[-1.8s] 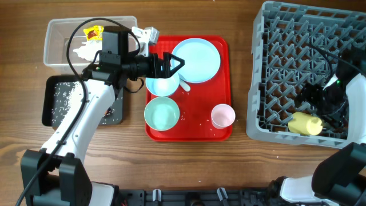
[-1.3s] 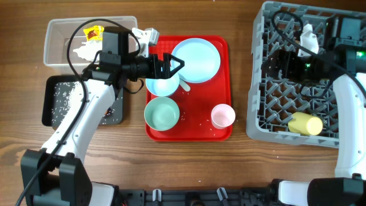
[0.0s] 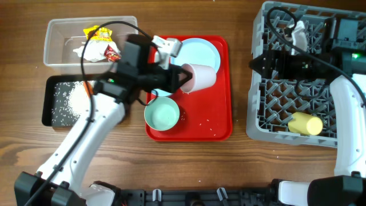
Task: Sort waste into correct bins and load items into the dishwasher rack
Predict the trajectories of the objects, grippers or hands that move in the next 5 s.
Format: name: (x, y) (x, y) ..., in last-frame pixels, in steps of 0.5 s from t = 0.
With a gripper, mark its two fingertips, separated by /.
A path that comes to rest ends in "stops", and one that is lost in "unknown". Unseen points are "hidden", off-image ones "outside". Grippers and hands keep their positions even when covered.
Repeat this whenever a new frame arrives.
pink cup: (198, 78) (194, 84) (190, 84) (187, 80) (188, 78) (192, 77) (194, 77) (197, 66) (206, 51) stops
robot's left gripper: (193, 77)/(193, 77) (194, 86)/(194, 86) (191, 79)/(191, 79) (187, 77)/(187, 77) (188, 71)/(188, 71) (195, 74)/(195, 74) (191, 72)/(196, 77) (192, 75)/(193, 75) (198, 68)/(207, 74) (191, 53)/(210, 59) (195, 54)/(199, 55)
robot's right gripper: (250, 64)/(271, 65) (213, 89)/(209, 71) (209, 87)/(209, 70) (207, 83)/(215, 68) (202, 85)/(208, 71) (197, 89)/(197, 75) (196, 86)/(197, 75) (214, 70)/(216, 63) (225, 60)/(232, 50) (260, 51)/(269, 54) (260, 52)/(271, 55)

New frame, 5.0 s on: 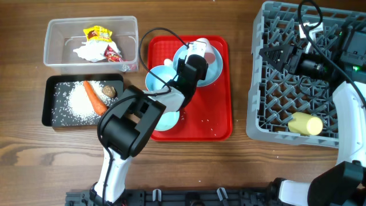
pink cup: (205, 51) (207, 57) (196, 64) (190, 69) (191, 71) (196, 68) (210, 57) (238, 49) (303, 72) (343, 99) (342, 123)
robot's left gripper: (195, 54)/(199, 55) (196, 58)/(196, 58) (178, 56)/(178, 56) (183, 66)/(183, 66) (185, 67)/(185, 67) (184, 64)/(186, 71) (183, 66)/(186, 73) (157, 57)/(178, 60) (152, 55)/(174, 58) stops
robot's right gripper: (260, 52)/(271, 55) (260, 54)/(271, 56) (232, 71)/(239, 60) (201, 80)/(200, 56) (197, 80)/(194, 64) (195, 82)/(192, 66) (211, 69)/(210, 54) (239, 54)/(249, 52) (296, 63)/(315, 71) (344, 92)/(360, 109) (348, 114)/(364, 131)

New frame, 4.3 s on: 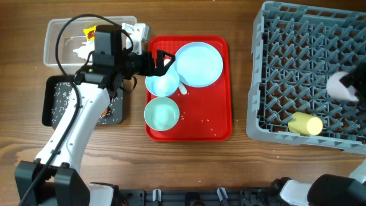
pink cup: (342, 86) (344, 119) (339, 129) hidden hidden (339, 129) (339, 129) (339, 129) (339, 129) hidden (339, 129)
light blue plate: (198, 64) (198, 64) (198, 64) (198, 64) (198, 64) (198, 64) (198, 64) (197, 64) (208, 57) (262, 23) (332, 25)
robot's right gripper: (343, 80)/(359, 96) (342, 108)/(360, 125) (334, 116)/(356, 140) (337, 58)/(359, 83) (241, 49)/(267, 57) (215, 59)/(229, 63) (213, 63)/(224, 65) (215, 71)/(221, 73) (227, 69)/(227, 69) (299, 22)/(300, 22) outside

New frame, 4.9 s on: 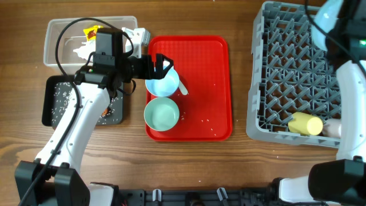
light blue plate: (332, 24) (332, 30) (329, 32) (329, 32) (337, 30) (342, 45) (342, 45) (341, 43) (338, 41) (337, 43) (336, 46)
robot's right gripper: outside outside (365, 35)/(365, 35) (364, 33)/(364, 33) outside (340, 30)/outside (331, 42)/(332, 42) (319, 55)/(319, 55) (318, 57)/(318, 58) (337, 24)/(350, 30) (356, 23)/outside

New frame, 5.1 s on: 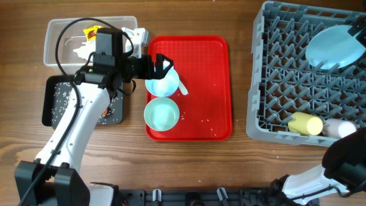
robot's left gripper: (149, 61)/(172, 63) (149, 61)/(172, 63) (149, 61)/(172, 63) (149, 61)/(172, 63) (107, 66)/(132, 59) (91, 71)/(114, 58) stops
robot's right gripper: (358, 21)/outside (349, 19)/outside (266, 26)/(291, 36) (213, 43)/(235, 48) (178, 71)/(194, 72) (177, 76)/(182, 77) (177, 78)/(177, 78) (189, 71)/(189, 71) (292, 50)/(292, 50) outside outside

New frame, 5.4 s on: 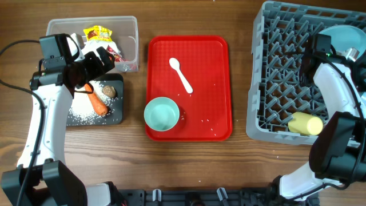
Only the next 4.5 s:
light blue bowl: (351, 97) (346, 94) (337, 91) (334, 90) stops
green bowl: (162, 114) (162, 114) (162, 114) (162, 114) (159, 111) (190, 97) (282, 70) (329, 62) (327, 74) (329, 74)
robot's right gripper: outside (362, 83)/(364, 83) (319, 56)/(345, 49) (198, 78)/(224, 68) (172, 106)/(177, 106) (193, 96)/(193, 96) (344, 62)/(344, 62) (336, 43)/(336, 43) (332, 63)/(332, 62) (326, 60)/(326, 60)

